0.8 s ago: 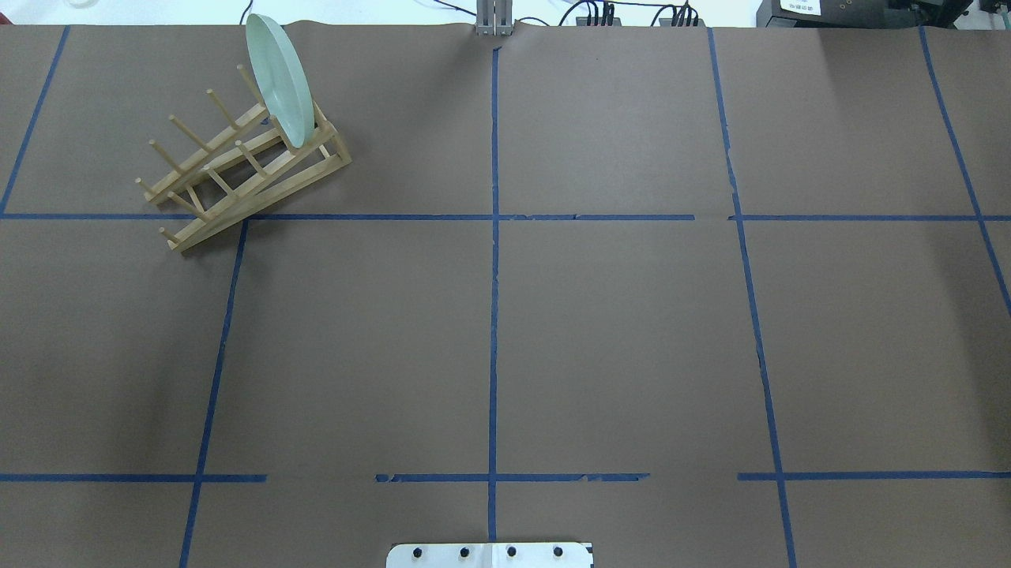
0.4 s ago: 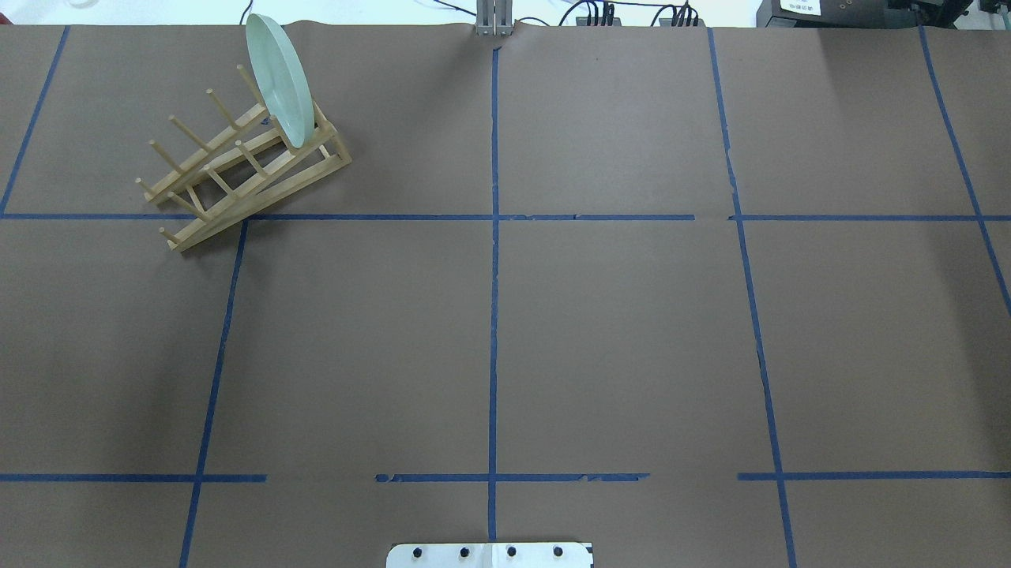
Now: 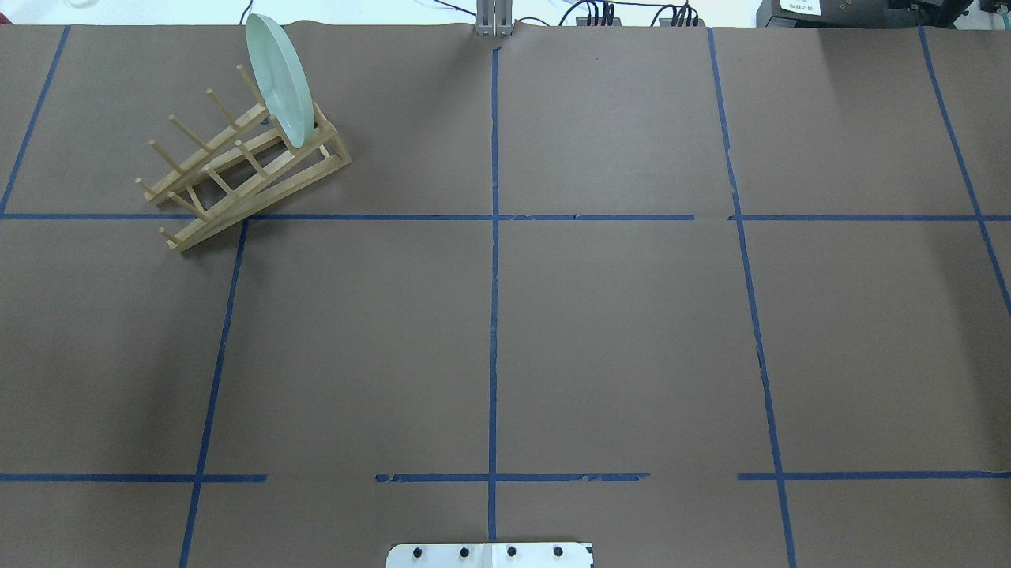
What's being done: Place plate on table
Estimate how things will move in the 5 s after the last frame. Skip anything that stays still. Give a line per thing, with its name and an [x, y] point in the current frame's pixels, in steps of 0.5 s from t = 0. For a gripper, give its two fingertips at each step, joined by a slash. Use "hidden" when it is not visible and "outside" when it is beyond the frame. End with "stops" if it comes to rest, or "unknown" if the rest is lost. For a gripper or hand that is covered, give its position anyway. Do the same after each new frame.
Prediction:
pale green plate: [280, 80] [280, 80] [280, 80] [280, 80] [280, 80] [280, 80] [281, 81] [283, 79] [277, 63] [295, 108] [339, 273]
black robot gripper: outside outside outside outside [181, 44]/[172, 0] [269, 60]/[273, 6] [282, 60]/[296, 19] [268, 29]/[282, 21] [255, 12]/[271, 9] [292, 53]/[305, 48] [376, 236]/[385, 233]

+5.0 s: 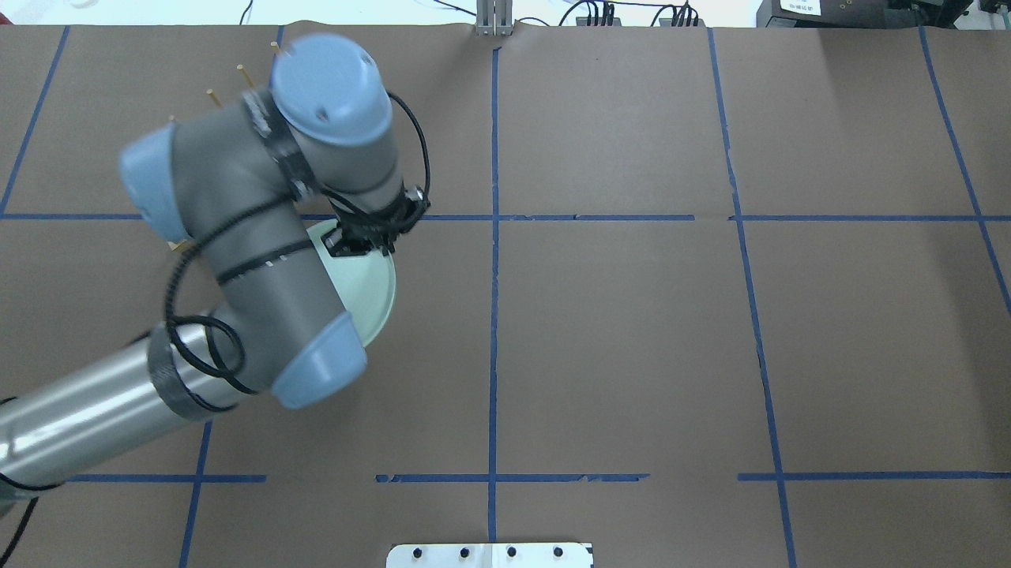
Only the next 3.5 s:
pale green plate: [341, 287] [351, 358] stops
black robot gripper: [381, 252]/[390, 251] [400, 325]/[408, 326] [364, 270]/[399, 266] [324, 202]/[387, 192] [207, 120]/[289, 120] outside outside outside

